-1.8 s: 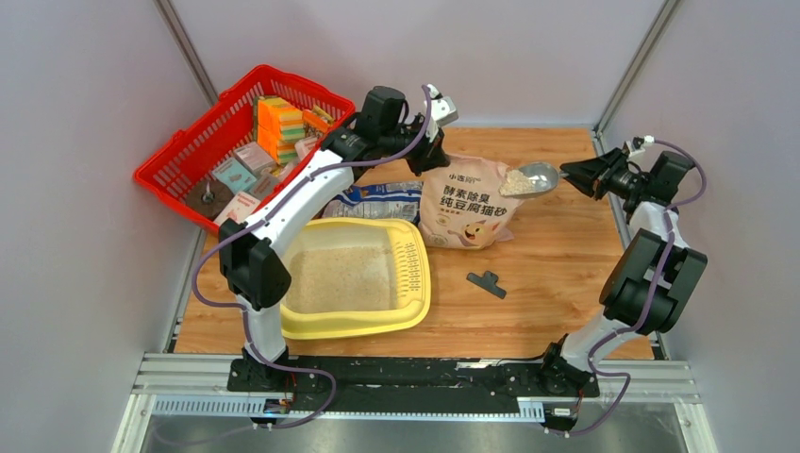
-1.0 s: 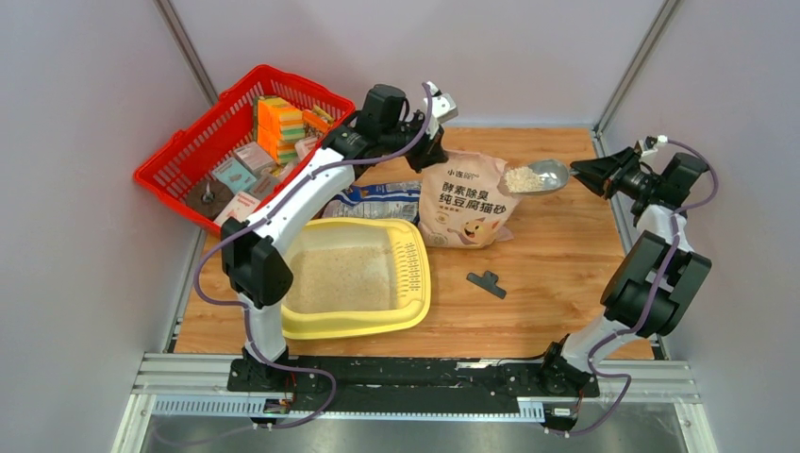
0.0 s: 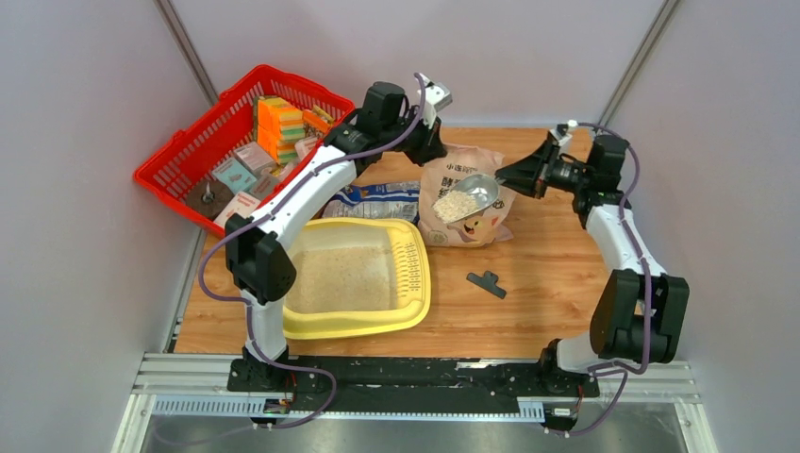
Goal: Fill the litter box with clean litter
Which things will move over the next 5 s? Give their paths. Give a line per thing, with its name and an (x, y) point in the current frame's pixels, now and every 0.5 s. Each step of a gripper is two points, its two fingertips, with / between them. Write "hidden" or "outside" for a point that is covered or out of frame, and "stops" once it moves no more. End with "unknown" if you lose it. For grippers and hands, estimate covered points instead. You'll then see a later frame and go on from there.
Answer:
metal scoop: (471, 196) (422, 235) (394, 259) (404, 238) (515, 171) (536, 167) (517, 184) (497, 197) (482, 200) stops
robot's left gripper: (445, 152)/(445, 152) (441, 152)/(441, 152) (440, 156)/(440, 156) (437, 165)/(437, 165) (438, 167)/(438, 167) (437, 179)/(437, 179) (436, 180)/(436, 180) (439, 175)/(439, 175) (448, 166)/(448, 166) stops
robot's right gripper: (495, 172)/(495, 176) (435, 208)/(438, 211) (402, 230)/(407, 227) (402, 223)/(406, 217) (522, 159)/(530, 153) (544, 146)/(551, 144) (518, 157)/(524, 155) (494, 186)/(500, 185) (492, 186)/(498, 184) (486, 184)/(492, 183) (487, 183)/(491, 184)

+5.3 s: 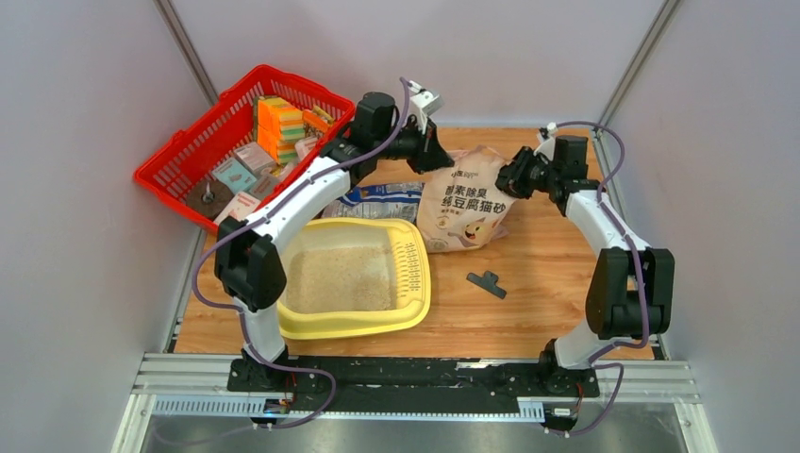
metal scoop: (482, 198) (501, 188) (508, 189) (521, 184) (531, 183) (536, 181) (540, 180) (542, 179) (514, 187) (449, 222) (426, 232)
robot's right gripper: (486, 180)/(489, 182) (523, 169)/(524, 173) (535, 173)/(536, 176) (545, 166)/(546, 170) (556, 168)/(557, 171) (564, 167)/(564, 171) (569, 170)/(569, 174) (574, 167)/(573, 171) (545, 168)/(545, 171) (472, 192)/(473, 195) (418, 221)/(423, 222)

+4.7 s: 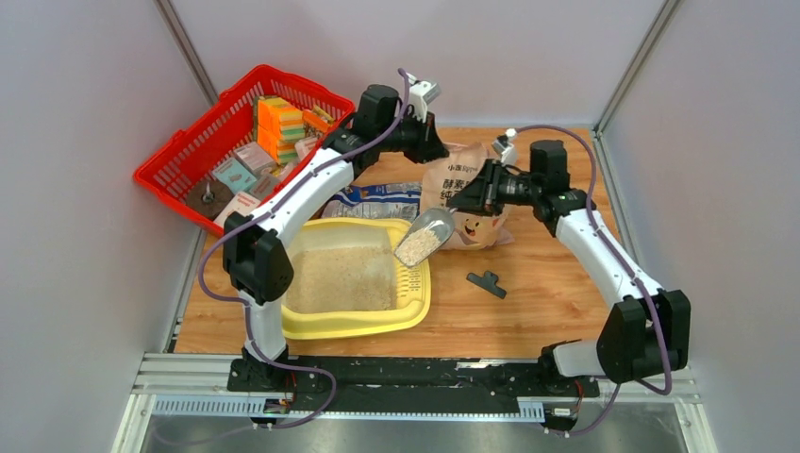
metal scoop: (428, 234) (425, 231) (422, 229) (435, 220) (532, 162) (509, 187) (494, 195) (475, 199) (475, 199) (488, 195) (508, 192)
robot's left gripper: (447, 152)/(447, 152) (444, 155)/(444, 155) (444, 157)/(444, 157) (444, 157)/(444, 157) (444, 165)/(444, 165) (442, 173)/(442, 173) (443, 166)/(443, 166) (445, 163)/(445, 163) (449, 160)/(449, 160) (456, 159)/(456, 159) (463, 157)/(463, 157)
robot's right gripper: (448, 203)/(450, 205) (409, 224)/(414, 224) (410, 211)/(416, 209) (439, 196)/(444, 192) (546, 138)/(553, 137) (510, 165)/(515, 163) (492, 176)/(498, 174) (480, 184)/(486, 182) (481, 184)/(486, 184) (494, 177)/(496, 180) (536, 175)/(537, 178)

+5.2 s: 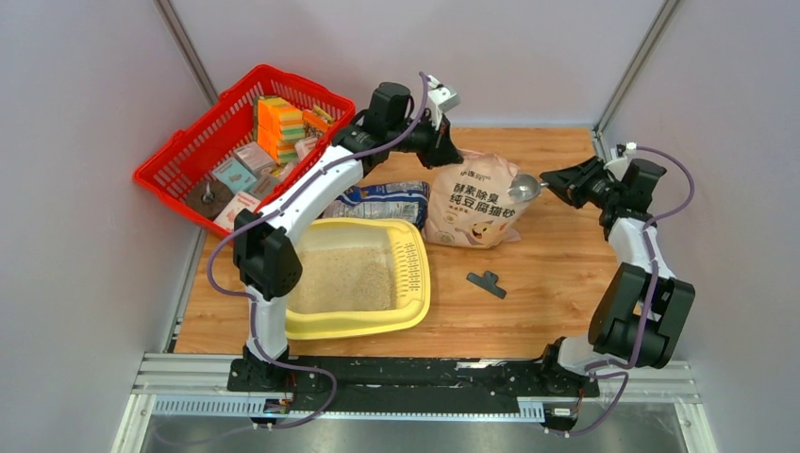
metal scoop: (516, 191) (524, 190) (533, 187) (540, 184) (542, 183) (543, 182) (540, 183) (526, 189) (466, 200) (408, 212) (402, 224)
robot's left gripper: (462, 158)/(462, 158) (460, 158)/(460, 158) (460, 157)/(460, 157) (454, 154)/(454, 154) (454, 153)/(454, 153) (452, 152)/(452, 152) (451, 147)/(451, 147) (450, 142)/(450, 142) stops
robot's right gripper: (542, 174)/(544, 178) (551, 176)/(552, 179) (559, 176)/(559, 179) (568, 172)/(569, 176) (571, 175)/(571, 179) (578, 175)/(577, 179) (576, 175)/(576, 178) (559, 179)/(559, 183) (484, 174)/(485, 178) (425, 181)/(428, 182) (412, 197)/(416, 197)

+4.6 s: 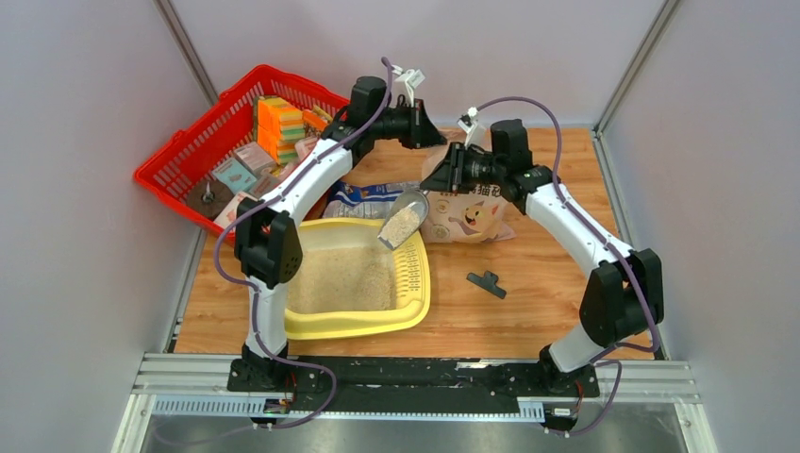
metal scoop: (406, 216) (401, 227) (394, 238) (413, 217) (508, 157) (517, 157) (496, 180) (480, 193) (482, 192) (507, 182) (527, 176)
robot's left gripper: (445, 139)/(445, 139) (445, 139)/(445, 139) (446, 140)/(446, 140) (445, 140)/(445, 140) (441, 149)/(441, 149) (441, 154)/(441, 154) (448, 159)/(448, 159) (452, 161)/(452, 161) (454, 160)/(454, 160) (458, 153)/(458, 153) (463, 149)/(463, 149)
robot's right gripper: (421, 186)/(424, 186) (410, 200)/(415, 199) (397, 212)/(401, 208) (415, 197)/(419, 192) (546, 123)/(553, 122) (527, 138)/(532, 136) (501, 171)/(506, 169) (486, 181)/(491, 180) (488, 180)/(492, 180) (524, 164)/(526, 166) (557, 160)/(558, 163)

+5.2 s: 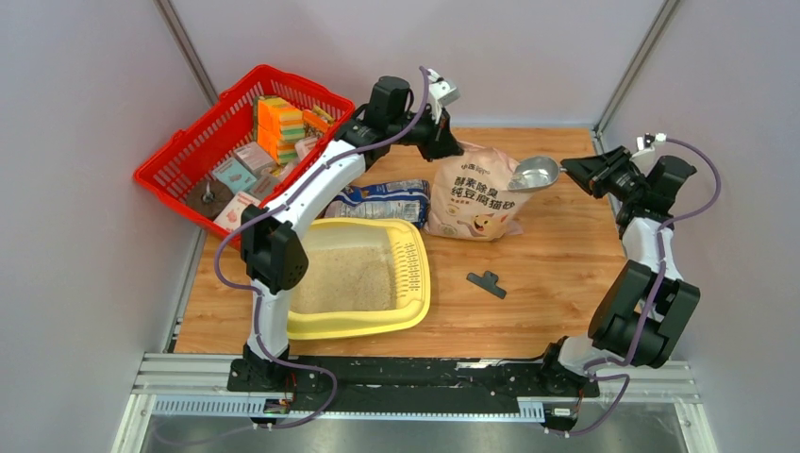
metal scoop: (534, 174) (544, 176) (539, 181) (479, 197) (420, 211) (389, 216) (440, 200) (545, 222) (552, 272) (557, 252) (558, 253)
robot's left gripper: (462, 149)/(462, 149) (456, 145)/(456, 145) (453, 135)/(457, 139) (420, 112)/(433, 127) (344, 113)/(363, 131) (326, 145)/(346, 165) (341, 137)/(359, 156) (392, 146)/(403, 164) (397, 149)/(406, 166) (399, 143)/(409, 162) (425, 119)/(435, 140)
robot's right gripper: (563, 161)/(564, 164) (575, 165)/(575, 168) (573, 169)/(573, 172) (506, 171)/(507, 173) (426, 184)/(429, 184) (375, 187)/(378, 183) (432, 148)/(436, 144) (556, 215)/(561, 215) (554, 240)/(559, 241) (552, 202)/(572, 204) (512, 160)/(532, 164)

